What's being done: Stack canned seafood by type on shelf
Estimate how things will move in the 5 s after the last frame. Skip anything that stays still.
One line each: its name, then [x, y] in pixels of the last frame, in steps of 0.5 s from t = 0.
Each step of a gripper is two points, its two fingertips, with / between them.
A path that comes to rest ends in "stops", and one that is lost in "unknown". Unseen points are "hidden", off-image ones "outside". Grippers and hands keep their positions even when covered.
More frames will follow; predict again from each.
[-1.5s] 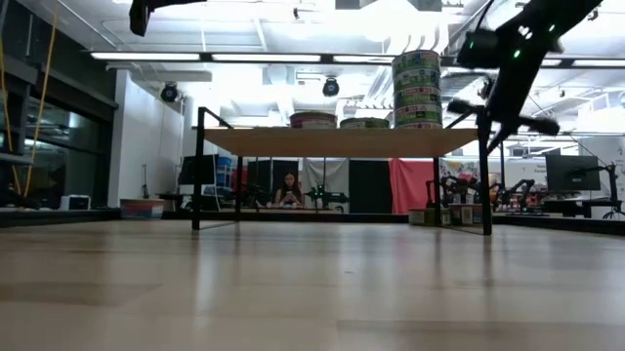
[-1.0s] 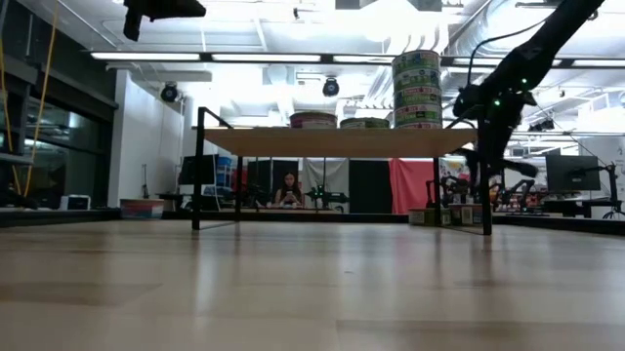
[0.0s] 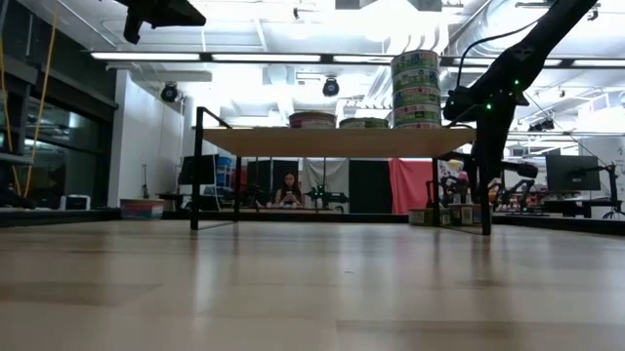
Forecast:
blue and pink salmon can: [471, 215] [471, 215] [471, 215] [486, 216] [521, 217] [540, 218] [547, 218] [574, 220] [575, 220] [598, 222] [621, 224]
robot's left gripper: [204, 20]/[204, 20] [204, 20]/[204, 20] [204, 23]/[204, 23] [204, 23]/[204, 23] [203, 27]/[203, 27] [202, 29]/[202, 29] [205, 27]/[205, 27] [207, 22]/[207, 22] [208, 20]/[208, 20] [208, 20]/[208, 20] [202, 35]/[202, 35]
robot's right gripper: [473, 201]/[473, 201] [485, 195]/[485, 195] [480, 205]/[480, 205] [509, 208]/[509, 208] [536, 210]/[536, 210] [557, 211]/[557, 211] [575, 213]/[575, 213] [598, 209]/[598, 209] [598, 209]/[598, 209] [618, 209]/[618, 209] outside

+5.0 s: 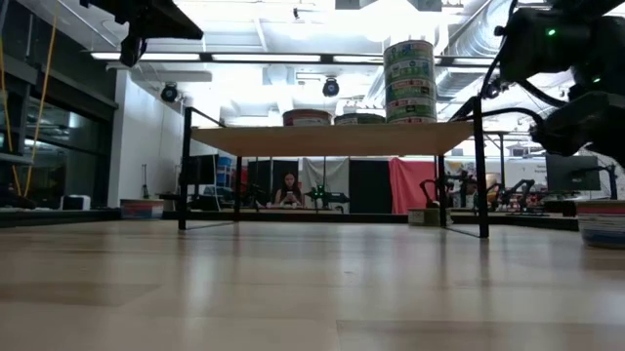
blue and pink salmon can: [621, 224] hidden hidden hidden hidden hidden [511, 235] [361, 232] [359, 232] [357, 232] [348, 231]
robot's left gripper: [202, 35]/[202, 35] [196, 48]/[196, 48] [196, 45]/[196, 45] [218, 9]/[218, 9] outside [306, 88]/[306, 88] [288, 91]/[288, 91] [214, 131]/[214, 131] [287, 135]/[287, 135] [313, 185]/[313, 185] [306, 193]/[306, 193]
robot's right gripper: outside outside outside outside outside outside [478, 216]/[478, 217] [402, 132]/[402, 132] [508, 214]/[508, 214] [440, 224]/[440, 224] [427, 262]/[427, 262]

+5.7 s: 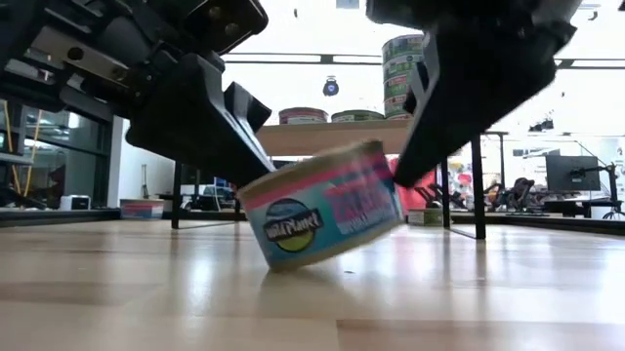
blue and pink salmon can: [321, 206] [283, 196] [283, 195] [283, 195] [282, 195] [281, 195] [279, 195] [277, 195] [321, 175] [368, 153] [400, 127]
robot's left gripper: [270, 223]/[270, 223] [217, 262]/[217, 262] [194, 164]/[194, 164] [185, 145]/[185, 145] [180, 144]/[180, 144] [180, 144]/[180, 144] [180, 144]/[180, 144] [180, 144]/[180, 144] [181, 144]/[181, 144] [191, 95]/[191, 95] [228, 5]/[228, 5]
robot's right gripper: [390, 182]/[390, 182] [329, 107]/[329, 107] [279, 13]/[281, 17] outside/[299, 45] [256, 61]/[333, 95] [242, 120]/[321, 142] [255, 106]/[334, 127] [246, 139]/[330, 158] [244, 163]/[330, 180] [258, 191]/[323, 201] [425, 126]/[454, 126]

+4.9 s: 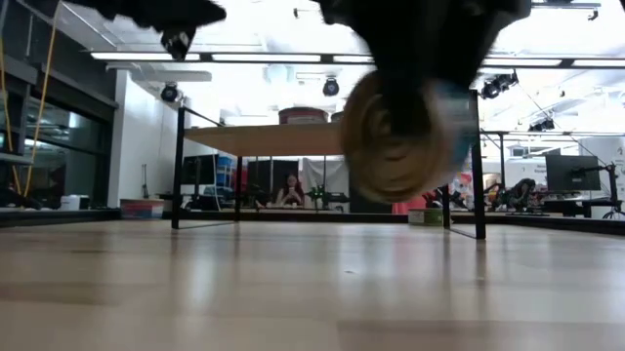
blue and pink salmon can: [408, 135] [351, 82] [293, 29] [292, 46] [308, 80] [309, 85] [308, 88] [304, 90] stops
robot's left gripper: [224, 15]/[224, 15] outside outside [240, 19]/[240, 19] [252, 36]/[252, 36] [268, 51]/[268, 51] [268, 50]/[268, 50] [267, 53]/[267, 53] [264, 59]/[264, 59] stops
robot's right gripper: [407, 131]/[440, 131] [458, 92]/[493, 113] [282, 13]/[295, 41] [281, 33]/[290, 54] [293, 70]/[304, 88] [294, 75]/[306, 94] [294, 77]/[306, 96] [290, 76]/[311, 105] [288, 77]/[308, 107] [293, 70]/[318, 96] [289, 74]/[316, 100]

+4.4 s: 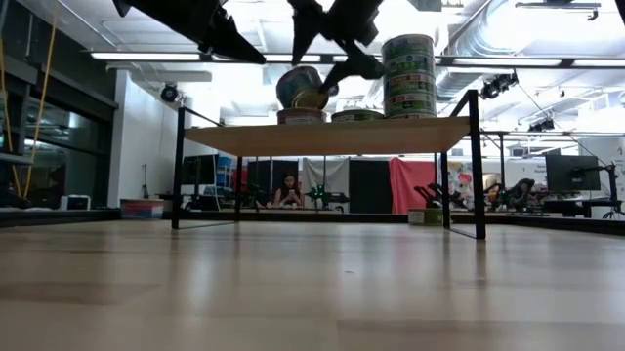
robot's left gripper: [264, 60]/[264, 60] [262, 63]/[262, 63] [252, 46]/[252, 46] [152, 31]/[152, 31] outside outside outside [361, 188]/[361, 188] [299, 161]/[299, 161] [299, 174]/[299, 174] [303, 188]/[303, 188]
robot's right gripper: [294, 67]/[318, 93] [291, 75]/[317, 100] [279, 18]/[314, 54] [353, 28]/[389, 66] outside outside [618, 104]/[618, 104] [524, 28]/[524, 28] [541, 120]/[541, 120] [461, 235]/[461, 235] [427, 225]/[427, 225]

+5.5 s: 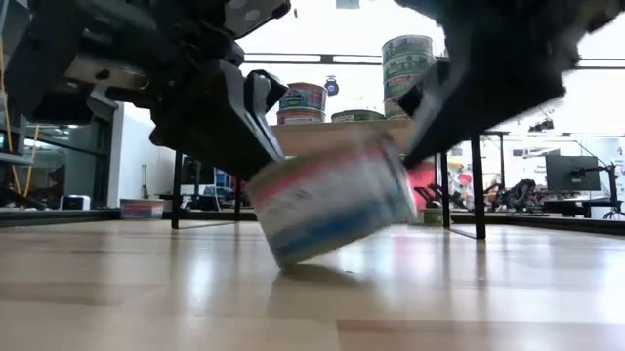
blue and pink salmon can: [332, 200] [278, 193] [243, 192] [243, 192] [259, 192] [270, 193] [250, 72] [262, 16] [302, 51] [307, 66] [305, 66]
robot's left gripper: [291, 209]/[291, 209] [249, 224]/[249, 224] [139, 177]/[139, 177] [127, 177]/[127, 177] [137, 173]/[137, 173] [146, 168]/[146, 168] [193, 91]/[193, 91] [188, 65]/[188, 65] [190, 76]/[190, 76] [197, 81]/[197, 81] [197, 81]/[197, 81]
robot's right gripper: [400, 170]/[400, 170] [322, 38]/[322, 38] outside [315, 34]/[271, 85] [296, 102]/[267, 129] [280, 169]/[258, 165] outside/[218, 2] [269, 4]/outside [297, 53]/[297, 41] [302, 71]/[301, 58] [297, 72]/[297, 61]

